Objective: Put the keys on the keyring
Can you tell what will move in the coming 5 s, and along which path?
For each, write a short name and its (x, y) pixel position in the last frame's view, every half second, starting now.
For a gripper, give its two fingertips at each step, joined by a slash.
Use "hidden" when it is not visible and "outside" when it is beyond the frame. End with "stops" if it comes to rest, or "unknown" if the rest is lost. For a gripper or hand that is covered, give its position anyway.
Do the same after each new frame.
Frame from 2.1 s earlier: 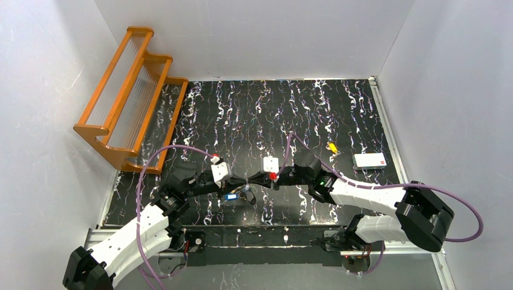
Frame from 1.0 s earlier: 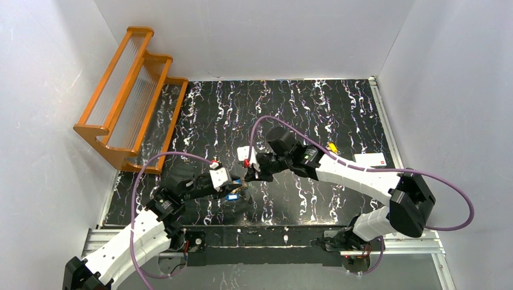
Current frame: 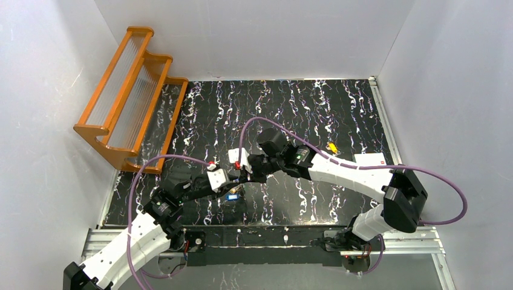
robot's right gripper: (240, 181)/(239, 181) (240, 180)/(240, 180) (246, 185)/(246, 174) (250, 176)/(250, 164) (249, 174)/(248, 169) (249, 173)/(249, 173) (249, 174)/(249, 174) (252, 182)/(250, 165) (247, 179)/(245, 171) (244, 177)/(244, 176) (245, 174)/(245, 174)

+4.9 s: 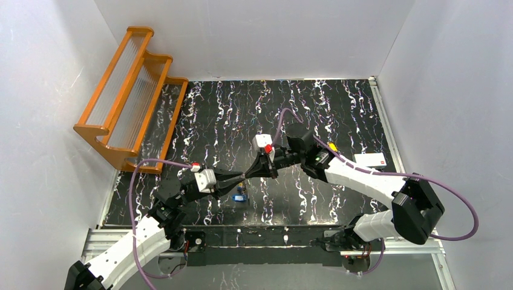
robot's right gripper: (245, 175)/(245, 175) (245, 176)/(245, 176) (243, 181)/(243, 181) (243, 183)/(243, 183) (243, 182)/(243, 182) (243, 182)/(243, 182) (243, 182)/(243, 182) (243, 182)/(243, 182) (242, 184)/(241, 177) (250, 173)/(250, 159) (252, 175)/(250, 165)

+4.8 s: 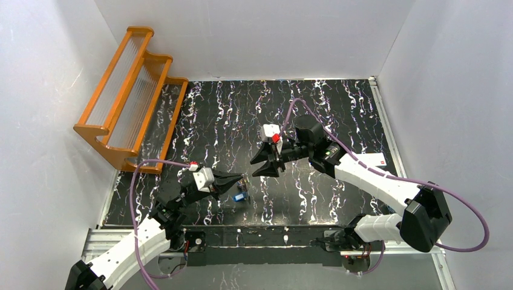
robot's right gripper: (252, 175)/(250, 163) (250, 176)/(248, 168) (249, 175)/(248, 170) (248, 173)/(248, 173) (248, 175)/(248, 175) (247, 177)/(245, 166) (243, 176)/(243, 175) (245, 173)/(245, 173) (247, 175)/(247, 175) (245, 178)/(245, 178) (245, 179)/(245, 179)

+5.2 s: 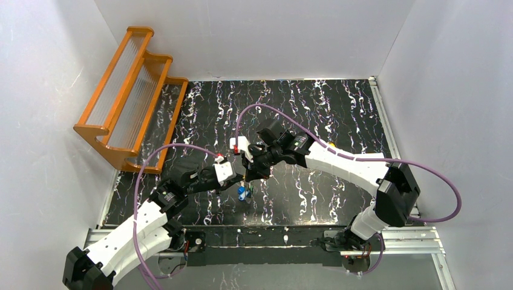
robot's left gripper: (244, 178)/(244, 178) (244, 179)/(244, 179) (242, 175)/(242, 175) (242, 173)/(242, 173) (242, 173)/(242, 173) (242, 173)/(242, 173) (242, 174)/(242, 174) (242, 173)/(242, 173) (242, 173)/(242, 173) (241, 170)/(243, 176) (240, 165)/(245, 175)
robot's right gripper: (245, 180)/(245, 180) (245, 183)/(245, 172) (252, 175)/(251, 166) (251, 179)/(249, 168) (250, 175)/(250, 175) (249, 176)/(249, 176) (249, 180)/(248, 173) (248, 174)/(247, 164) (244, 175)/(244, 171) (246, 174)/(246, 174) (251, 171)/(251, 171)

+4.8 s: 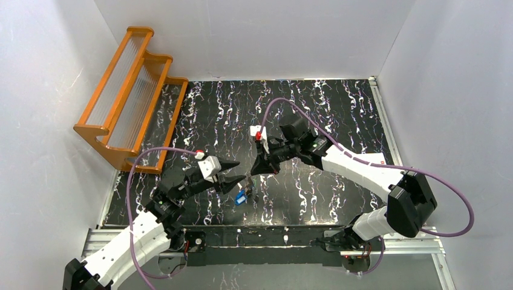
robot's left gripper: (240, 165)/(245, 174) (242, 174)/(244, 180) (247, 177)/(248, 179) (246, 178)/(246, 178) (245, 179)/(245, 179) (247, 174)/(247, 174) (244, 169)/(244, 169) (244, 168)/(244, 168) (242, 167)/(242, 167) stops

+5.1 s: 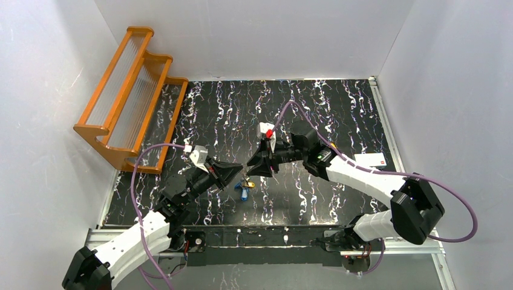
robot's left gripper: (242, 165)/(242, 165) (242, 165)/(242, 165) (237, 159)/(244, 166) (239, 159)/(246, 168) (247, 172)/(248, 174) (248, 174)/(248, 174) (245, 173)/(245, 173) stops
robot's right gripper: (247, 173)/(247, 164) (243, 168)/(243, 167) (245, 168)/(245, 168) (249, 171)/(249, 171) (249, 176)/(249, 176) (248, 178)/(248, 172) (252, 167)/(252, 154) (252, 168)/(251, 161) (249, 167)/(249, 165) stops

